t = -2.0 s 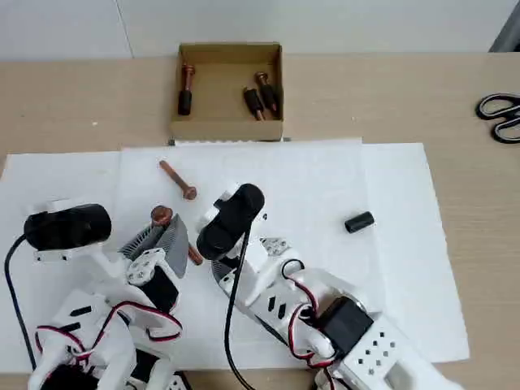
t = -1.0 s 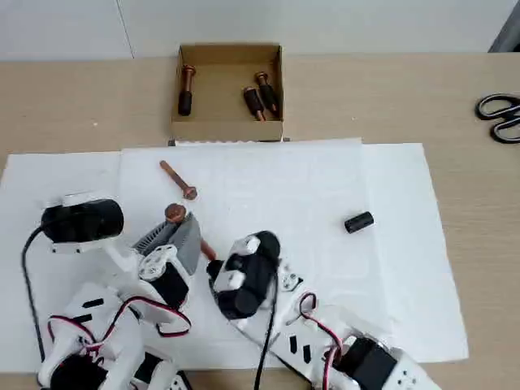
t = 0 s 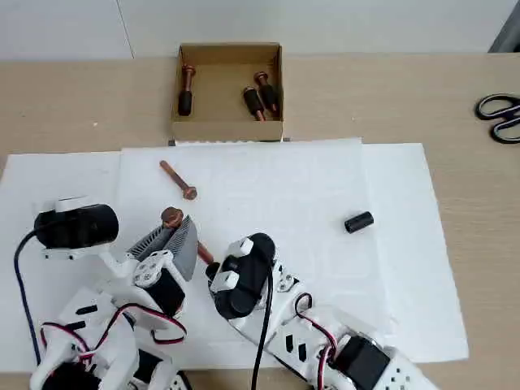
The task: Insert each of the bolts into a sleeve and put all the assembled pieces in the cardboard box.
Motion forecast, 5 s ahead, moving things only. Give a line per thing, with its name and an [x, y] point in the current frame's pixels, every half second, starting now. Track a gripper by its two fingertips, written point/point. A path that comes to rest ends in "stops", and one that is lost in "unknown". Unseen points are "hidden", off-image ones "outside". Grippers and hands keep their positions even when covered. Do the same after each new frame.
copper bolt: [190, 238] [195, 240] [196, 241] [192, 237] [192, 236] [197, 244] [206, 257] [213, 263] [219, 266] [225, 269] [235, 264]
black sleeve: [220, 275] [220, 275] [227, 265] [228, 262] [226, 265] [223, 268] [222, 270] [223, 270] [225, 270] [228, 269] [236, 263]
left gripper: [173, 222]/[188, 216] [178, 223]/[194, 218] [180, 223]/[195, 218] [175, 220]/[190, 214] [174, 219]/[189, 213] [180, 227]/[195, 222] [191, 241]/[207, 237] [196, 248]/[215, 246] [198, 249]/[221, 252] [199, 251]/[227, 258] [182, 245]/[203, 251]
right gripper: [209, 282]/[227, 268] [209, 281]/[227, 268] [215, 271]/[233, 258] [216, 268]/[235, 256] [213, 271]/[232, 258] [212, 274]/[230, 260] [212, 276]/[229, 262] [214, 277]/[231, 262] [216, 276]/[233, 262] [218, 275]/[235, 261] [224, 267]/[243, 254]

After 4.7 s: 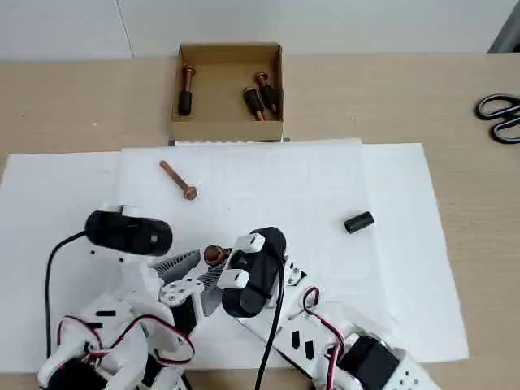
copper bolt: [227, 271] [240, 259] [271, 236] [303, 210] [293, 148] [281, 75] [257, 70] [232, 66] [231, 74] [237, 89] [238, 93]
black sleeve: [229, 269] [240, 260] [271, 238] [302, 210] [292, 147] [281, 74] [257, 70] [232, 67] hidden [237, 95] [237, 96]
left gripper: [199, 251]/[229, 260] [170, 241]/[186, 245] [154, 232]/[160, 232] [160, 237]/[166, 237] stops
right gripper: [219, 275]/[236, 261] [227, 262]/[247, 250] [255, 236]/[277, 228] [286, 208]/[309, 201] [276, 141]/[299, 136] [266, 65]/[287, 62] [242, 58]/[262, 56] [217, 52]/[237, 51] [220, 58]/[247, 54] [243, 73]/[269, 71] [266, 107]/[284, 93]

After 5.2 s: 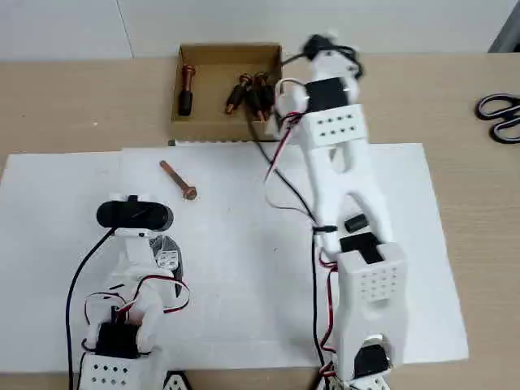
black sleeve: [359, 222] [359, 222] [359, 222] [359, 222] [359, 221] [359, 217] [360, 210] [367, 203] [387, 232] [400, 259] [413, 277]
left gripper: [160, 236]/[166, 236] [160, 236]/[166, 236] [160, 236]/[166, 236] [160, 236]/[166, 236] [160, 236]/[166, 236] [160, 236]/[166, 236] [160, 236]/[166, 236] [160, 238]/[165, 238] [141, 222]/[147, 222] [122, 180]/[129, 179] [137, 159]/[145, 157]
right gripper: [275, 122]/[288, 103] [303, 151]/[310, 124] [326, 188]/[325, 154] [342, 212]/[336, 179] [352, 230]/[342, 200] [359, 227]/[350, 204] [364, 221]/[355, 201] [372, 216]/[362, 193] [393, 244]/[381, 220] [405, 271]/[392, 248] [419, 288]/[405, 266]

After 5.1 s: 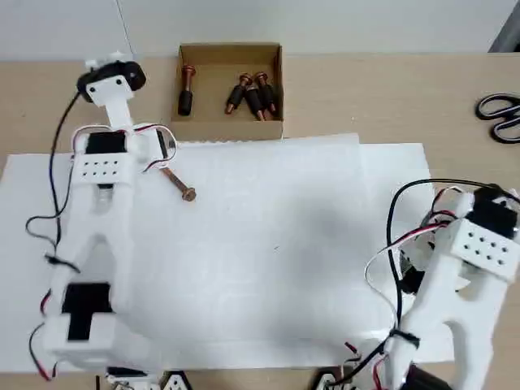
left gripper: [141, 156]/[149, 154] [155, 164]/[169, 160] [161, 173]/[178, 164] [162, 183]/[180, 167] [158, 183]/[182, 162] [156, 185]/[185, 161] [158, 192]/[183, 171] [160, 198]/[178, 182] [161, 202]/[177, 187] [166, 193]/[196, 173] [171, 196]/[197, 179]

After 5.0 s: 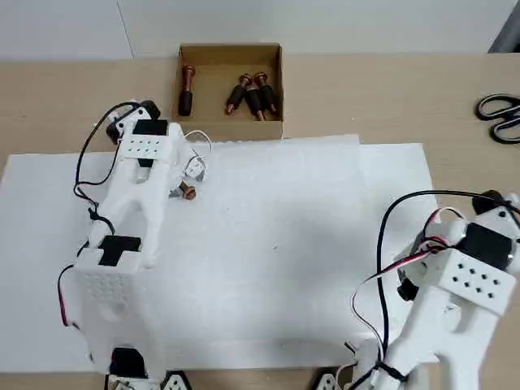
copper bolt: [177, 181] [175, 182] [172, 171] [173, 172] stops
left gripper: [171, 196]/[197, 179] [173, 193]/[186, 183] [175, 180]/[180, 168] [178, 181]/[180, 168] [163, 180]/[173, 166] [156, 176]/[172, 178] [149, 172]/[169, 190] [145, 163]/[156, 189] [147, 158]/[155, 188] [164, 161]/[169, 191] [175, 163]/[177, 189]

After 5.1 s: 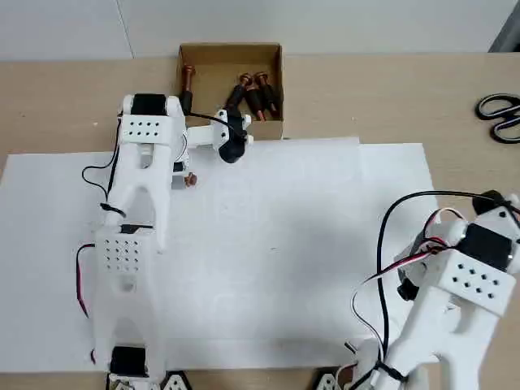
copper bolt: [174, 176] [175, 176] [176, 167] [168, 159] [177, 170] [206, 192] [227, 198] [239, 179] [252, 171] [256, 186] [253, 199]
black sleeve: [413, 287] [413, 287] [413, 287] [412, 280] hidden [349, 241] [321, 259] [294, 259] [279, 255] [283, 249] [286, 247]
left gripper: [176, 164]/[178, 188] [181, 170]/[181, 187] [184, 162]/[183, 174] [177, 153]/[179, 164] [183, 158]/[191, 167] [203, 174]/[217, 176] [216, 172]/[233, 169] [225, 153]/[243, 149] [239, 146]/[256, 141] [245, 164]/[260, 160] [241, 178]/[257, 174]
right gripper: [422, 297]/[404, 275] [422, 297]/[404, 275] [422, 297]/[404, 275] [421, 289]/[403, 269] [375, 253]/[395, 264] [333, 242]/[359, 239] [307, 263]/[332, 253] [279, 263]/[304, 252] [264, 259]/[288, 247] [269, 252]/[292, 241] [271, 249]/[296, 240]

